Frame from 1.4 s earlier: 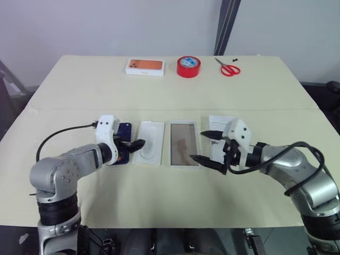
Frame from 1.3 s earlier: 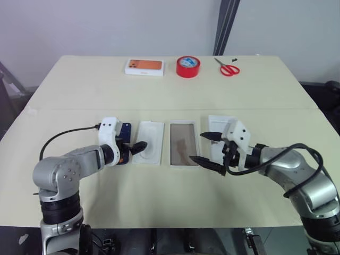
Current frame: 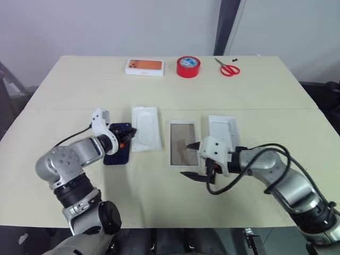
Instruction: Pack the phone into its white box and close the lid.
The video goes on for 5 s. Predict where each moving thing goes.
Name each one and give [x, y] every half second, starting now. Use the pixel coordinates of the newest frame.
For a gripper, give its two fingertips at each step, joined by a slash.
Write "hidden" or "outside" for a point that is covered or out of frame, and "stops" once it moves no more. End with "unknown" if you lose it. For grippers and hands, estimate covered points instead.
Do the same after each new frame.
white insert tray: [146, 129] [145, 124] [148, 121] [157, 130] [158, 134] [158, 137] [159, 140] stops
white box base with brown interior: [184, 144] [176, 143] [167, 141] [160, 141] stops
left gripper: [137, 129]/[134, 133] [136, 125]/[134, 128] [139, 123]/[137, 126] [148, 130]/[147, 133] [144, 127]/[142, 131] [140, 124]/[136, 129] [126, 133]/[119, 135] [124, 158]/[107, 145] [103, 146]/[81, 147] [111, 143]/[103, 149] [117, 143]/[110, 150]
right gripper: [180, 172]/[186, 147] [174, 169]/[177, 148] [166, 166]/[168, 147] [181, 159]/[183, 142] [176, 152]/[177, 140] [171, 145]/[172, 137] [162, 136]/[163, 133] [154, 133]/[156, 131] [143, 130]/[144, 127] [124, 148]/[124, 145] [127, 149]/[128, 146]

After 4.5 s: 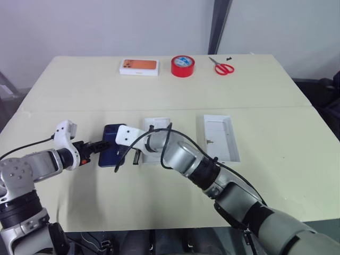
dark blue phone: [113, 145] [115, 143] [116, 142] [116, 141] [118, 137] [132, 133] [157, 137] [158, 139] stops
left gripper: [111, 143]/[103, 149] [117, 143]/[110, 150] [118, 141]/[112, 148] [118, 141]/[114, 147] [119, 139]/[116, 143] [131, 136]/[129, 139] [156, 139]/[153, 144] [162, 135]/[155, 144] [165, 140]/[154, 146] [163, 142]/[150, 147] [151, 140]/[140, 145]
right gripper: [124, 148]/[124, 145] [127, 149]/[128, 146] [128, 150]/[129, 146] [130, 148]/[130, 144] [137, 143]/[137, 140] [156, 135]/[157, 132] [179, 125]/[180, 123] [177, 126]/[178, 124] [176, 127]/[177, 125] [175, 127]/[176, 125] [176, 131]/[177, 129]

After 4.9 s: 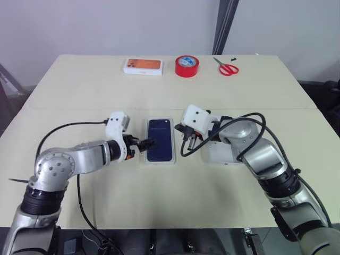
dark blue phone: [159, 140] [160, 140] [161, 140] [188, 143] [191, 145] stops
white insert tray: [159, 140] [160, 140] [161, 140] [188, 144] [192, 145] stops
white box base with brown interior: [160, 141] [160, 141] [161, 141] [188, 145] [192, 146] stops
white box lid with blue phone picture: [224, 140] [224, 140] [224, 140] [227, 140] [229, 140] [230, 139] [231, 138] [196, 135] [156, 134] [164, 140] [184, 140]
left gripper: [157, 141]/[143, 147] [128, 137]/[126, 139] [148, 141]/[147, 143] [173, 144]/[172, 146] [171, 146]/[170, 146] [165, 147]/[163, 145] [159, 148]/[157, 144] [146, 135]/[143, 132] [131, 118]/[127, 116] [157, 123]/[154, 121] [181, 129]/[177, 126]
right gripper: [174, 127]/[176, 125] [181, 144]/[182, 141] [174, 146]/[174, 143] [200, 147]/[200, 144] [206, 147]/[207, 145] [210, 146]/[212, 146] [214, 145]/[217, 147] [185, 139]/[187, 141] [148, 131]/[151, 134] [160, 124]/[173, 137] [195, 123]/[212, 133]

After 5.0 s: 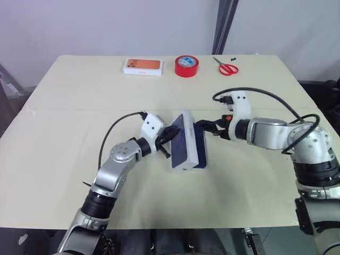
white box lid with blue phone picture: [184, 140] [177, 140] [187, 147] [185, 147] [185, 146] [191, 142] [195, 142] [197, 143] [198, 143] [200, 144] [201, 145]
left gripper: [181, 129]/[177, 126] [174, 124]/[171, 122] [191, 129]/[188, 127] [165, 142]/[163, 139] [169, 151]/[167, 148] [175, 142]/[173, 140] [179, 140]/[176, 139] [180, 142]/[177, 140] [181, 142]/[178, 140] stops
right gripper: [195, 123]/[212, 133] [215, 121]/[217, 130] [218, 123]/[219, 133] [209, 132]/[210, 133] [204, 144]/[205, 141] [207, 146]/[208, 143] [210, 145]/[210, 142] [211, 146]/[211, 143] [212, 147]/[212, 144] [214, 148]/[214, 146] [222, 141]/[223, 139]

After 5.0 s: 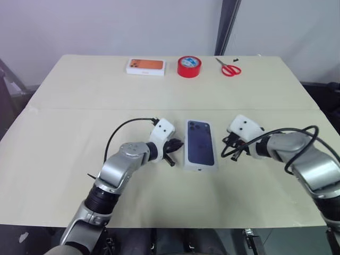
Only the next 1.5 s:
left gripper: [184, 143]/[181, 141] [185, 132]/[183, 130] [192, 138]/[190, 135] [147, 120]/[144, 117]
right gripper: [222, 141]/[223, 139] [207, 152]/[208, 150] [207, 163]/[208, 160] [232, 125]/[234, 123]

